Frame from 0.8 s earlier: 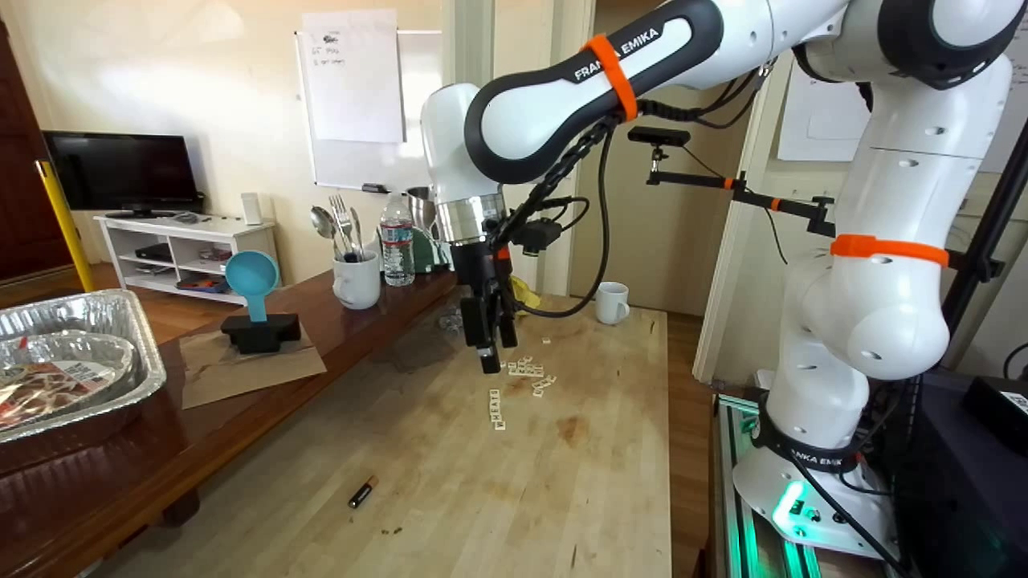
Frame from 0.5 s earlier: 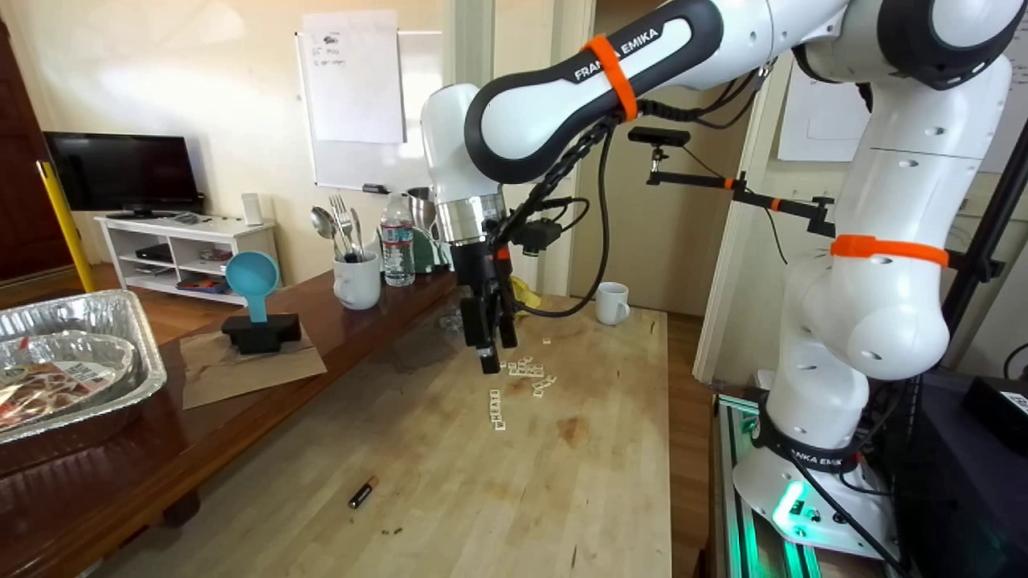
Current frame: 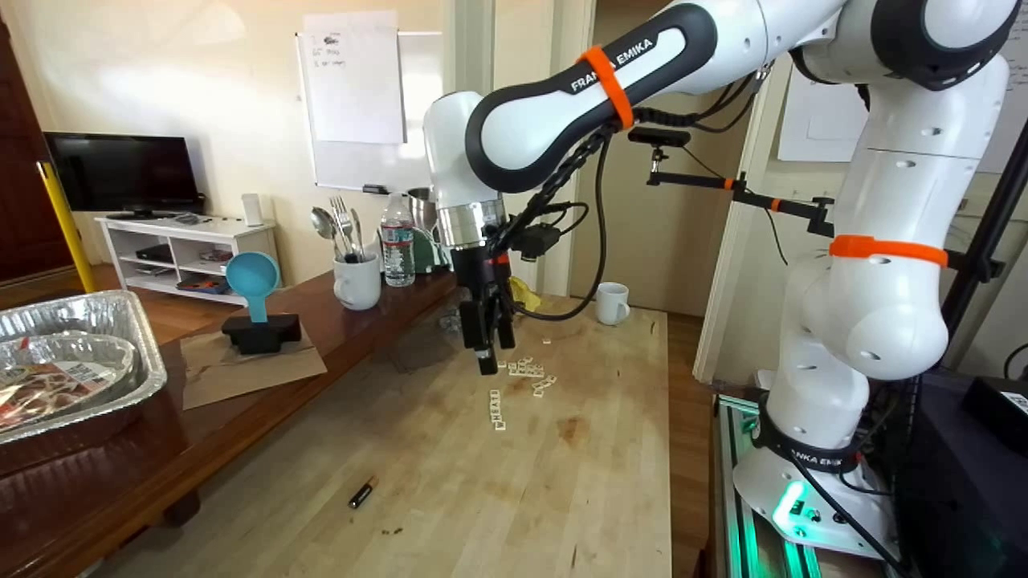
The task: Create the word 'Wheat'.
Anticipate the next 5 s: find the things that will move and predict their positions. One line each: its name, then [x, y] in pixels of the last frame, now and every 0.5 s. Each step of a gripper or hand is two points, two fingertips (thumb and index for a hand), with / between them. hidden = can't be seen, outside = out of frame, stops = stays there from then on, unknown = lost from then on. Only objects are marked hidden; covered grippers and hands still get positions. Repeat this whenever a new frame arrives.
gripper: [508, 346]/[492, 370] [508, 348]/[492, 372] [508, 345]/[493, 370] [475, 339]/[469, 365] [476, 353]/[473, 379] [484, 369]/[484, 386] [492, 382]/[492, 384] [495, 386]/[495, 386] [493, 388]/[493, 389] [495, 391]/[494, 391] [510, 379]/[510, 380]

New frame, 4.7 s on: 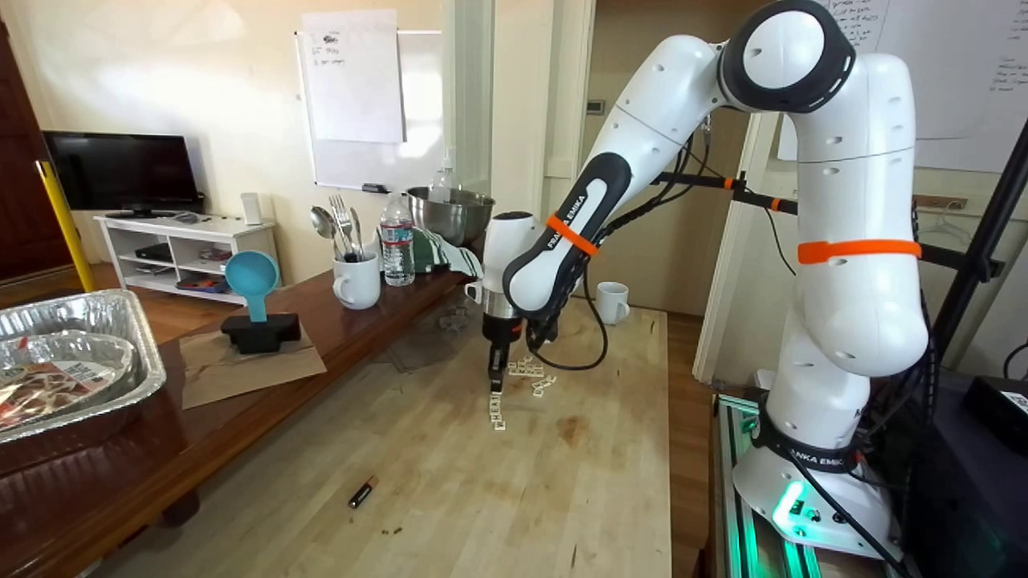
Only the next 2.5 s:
human hand on the left: outside outside outside outside [704, 212]/[699, 223] [670, 216]/[666, 228]
gripper: [497, 389]/[497, 389] [520, 373]/[520, 374] [523, 364]/[522, 364] [497, 344]/[495, 348] [503, 352]/[495, 368] [502, 351]/[494, 374]

